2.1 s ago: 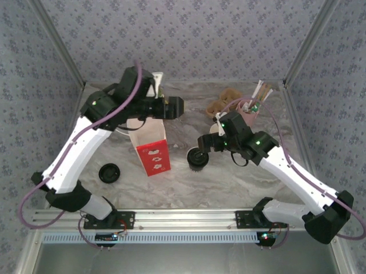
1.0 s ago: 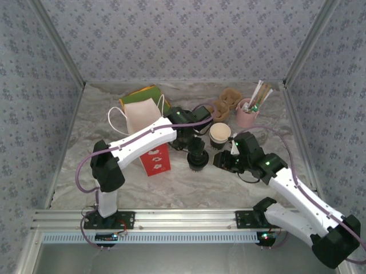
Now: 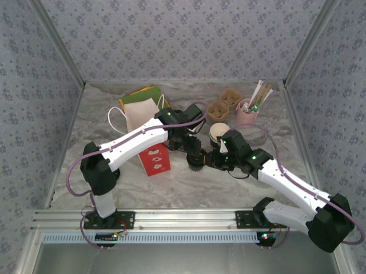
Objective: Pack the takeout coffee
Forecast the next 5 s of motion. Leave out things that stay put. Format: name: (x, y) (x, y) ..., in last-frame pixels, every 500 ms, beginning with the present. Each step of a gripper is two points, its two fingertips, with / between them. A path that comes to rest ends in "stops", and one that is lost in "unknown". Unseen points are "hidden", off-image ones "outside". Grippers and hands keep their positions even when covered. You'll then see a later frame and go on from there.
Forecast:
robot's right gripper: (205, 162)/(208, 163) (205, 162)/(208, 163) (204, 162)/(208, 163) (204, 162)/(208, 163) (204, 162)/(208, 163) (209, 155)/(213, 157) (204, 155)/(209, 158) stops

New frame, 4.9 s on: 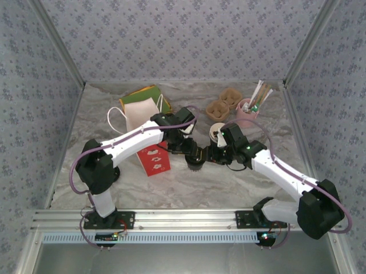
robot's left gripper: (184, 154)/(193, 155) (184, 154)/(193, 155) (184, 154)/(193, 155) (184, 154)/(193, 155) (184, 154)/(193, 155) (185, 154)/(193, 155) (184, 154)/(193, 155) (184, 154)/(193, 155) (185, 153)/(193, 154) (186, 145)/(193, 146) (187, 148)/(192, 148)

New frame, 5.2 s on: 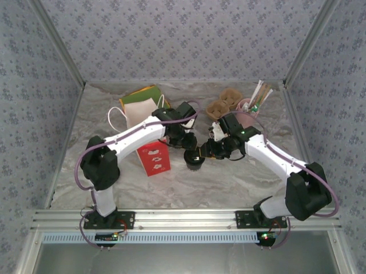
robot's left gripper: (187, 149)/(192, 149) (187, 149)/(192, 149) (187, 146)/(195, 147) (180, 154)/(188, 155) (181, 155)/(187, 156) (181, 155)/(188, 156) (181, 148)/(189, 150) (180, 125)/(197, 128) (157, 104)/(181, 108) (157, 101)/(181, 104) (186, 90)/(203, 92)
robot's right gripper: (201, 156)/(206, 157) (201, 156)/(206, 157) (198, 157)/(207, 158) (195, 159)/(205, 160) (195, 161)/(202, 161) (196, 160)/(203, 161) (196, 156)/(205, 157) (200, 138)/(216, 140) (204, 123)/(223, 125) (214, 117)/(234, 121) (228, 117)/(249, 123)

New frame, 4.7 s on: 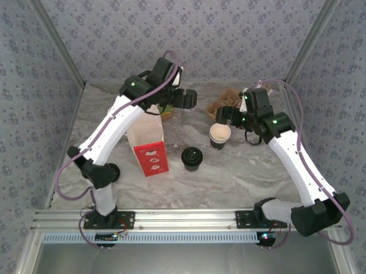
pink cup with straws: (246, 113) (246, 113) (246, 113) (246, 113) (246, 113) (259, 115) stops
robot's left gripper: (170, 98)/(192, 100) (190, 96)/(205, 99) (195, 104)/(208, 106) (194, 103)/(210, 105) (193, 95)/(212, 97) (193, 97)/(212, 100) (192, 98)/(211, 101) (197, 102)/(216, 105) (193, 106)/(212, 108) (186, 107)/(204, 108) (188, 108)/(206, 108)
robot's right gripper: (220, 116)/(241, 120) (232, 119)/(252, 125) (233, 124)/(248, 130) (223, 111)/(233, 114) (221, 105)/(226, 106) (234, 109)/(241, 112) (225, 108)/(232, 111) (220, 113)/(225, 114) (218, 114)/(222, 115) (226, 113)/(230, 114) (223, 113)/(231, 115)

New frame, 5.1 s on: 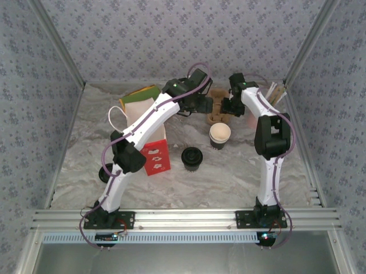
robot's right gripper: (224, 113)/(231, 115) (230, 116)/(236, 118) (226, 116)/(231, 117) (223, 116)/(229, 118) (217, 109)/(227, 113) (220, 116)/(230, 118) (231, 115)/(240, 118) (217, 113)/(228, 115) (218, 113)/(229, 117) (215, 116)/(223, 120) (224, 117)/(230, 119)

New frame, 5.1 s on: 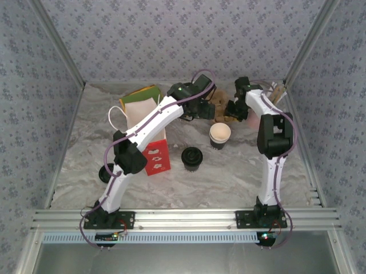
brown cardboard cup carrier: (221, 106) (221, 107) (221, 107) (220, 106) (219, 106) (219, 106) (219, 106) (219, 106) (220, 104) (221, 102) (221, 99)
robot's right gripper: (227, 117)/(234, 120) (229, 115)/(236, 118) (230, 115)/(234, 117) (230, 115)/(232, 116) (230, 115)/(232, 116) (230, 116)/(233, 118) (228, 118)/(231, 120) (227, 117)/(230, 119) (226, 118)/(229, 119) (226, 117)/(226, 117) (228, 109)/(228, 109)

